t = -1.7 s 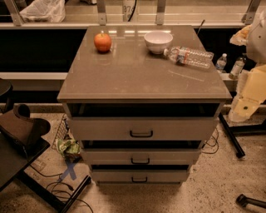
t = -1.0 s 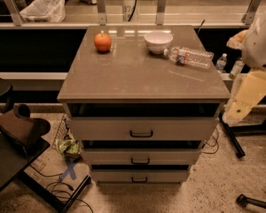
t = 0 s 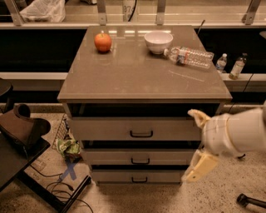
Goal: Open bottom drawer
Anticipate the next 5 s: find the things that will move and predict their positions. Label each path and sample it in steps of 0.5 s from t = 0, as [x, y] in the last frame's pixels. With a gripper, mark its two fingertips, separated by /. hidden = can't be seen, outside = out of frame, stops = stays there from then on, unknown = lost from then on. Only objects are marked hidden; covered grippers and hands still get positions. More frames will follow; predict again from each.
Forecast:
robot gripper with yellow fingers: [188, 112]/[183, 180] [180, 113]/[169, 173] [178, 113]/[164, 169] [181, 119]/[166, 174] [187, 133]/[171, 185] [189, 143]/[174, 193] [186, 149]/[171, 198] [180, 155]/[166, 202] [173, 162]/[159, 206] [166, 168]/[154, 211] [162, 169]/[150, 211]

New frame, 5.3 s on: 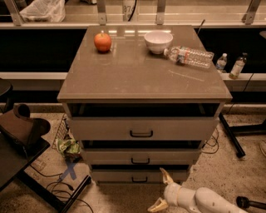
robot gripper with yellow fingers: [160, 168]/[148, 210] [156, 166]/[145, 205] [156, 165]/[148, 203] [157, 165]/[149, 201] [156, 165]/[146, 198] [156, 165]/[146, 198] [154, 165]/[145, 198] [154, 165]/[145, 198] [151, 167]/[145, 193] [148, 170]/[144, 186] [146, 174]/[145, 183]

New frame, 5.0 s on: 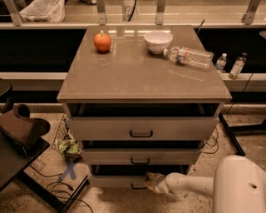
gray drawer with black handle: [139, 177] [139, 177] [139, 179] [139, 180] [139, 182] [139, 183] [139, 184] stops
robot gripper with yellow fingers: [146, 174]/[145, 183] [146, 176]/[144, 184] [146, 179]/[145, 188] [147, 181]/[145, 189] [148, 185]/[147, 194] [149, 187]/[148, 196] [150, 189]/[149, 198] [152, 189]/[150, 197] [156, 189]/[155, 194] [159, 189]/[158, 192] [157, 188]/[156, 191]

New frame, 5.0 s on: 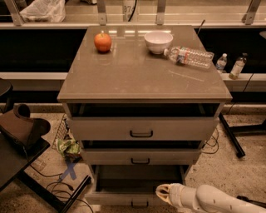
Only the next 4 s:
gray drawer with black handle: [140, 186] [140, 186] [140, 186] [140, 186] [140, 186] [140, 189] [140, 191] [140, 194] [140, 197]
robot gripper with yellow fingers: [157, 188]/[156, 191] [152, 183]/[151, 186] [150, 178]/[149, 181] [148, 176]/[148, 180] [149, 182]/[148, 186] [150, 188]/[150, 191] [152, 196]/[151, 199] [151, 199]/[151, 203] [151, 203]/[151, 206]

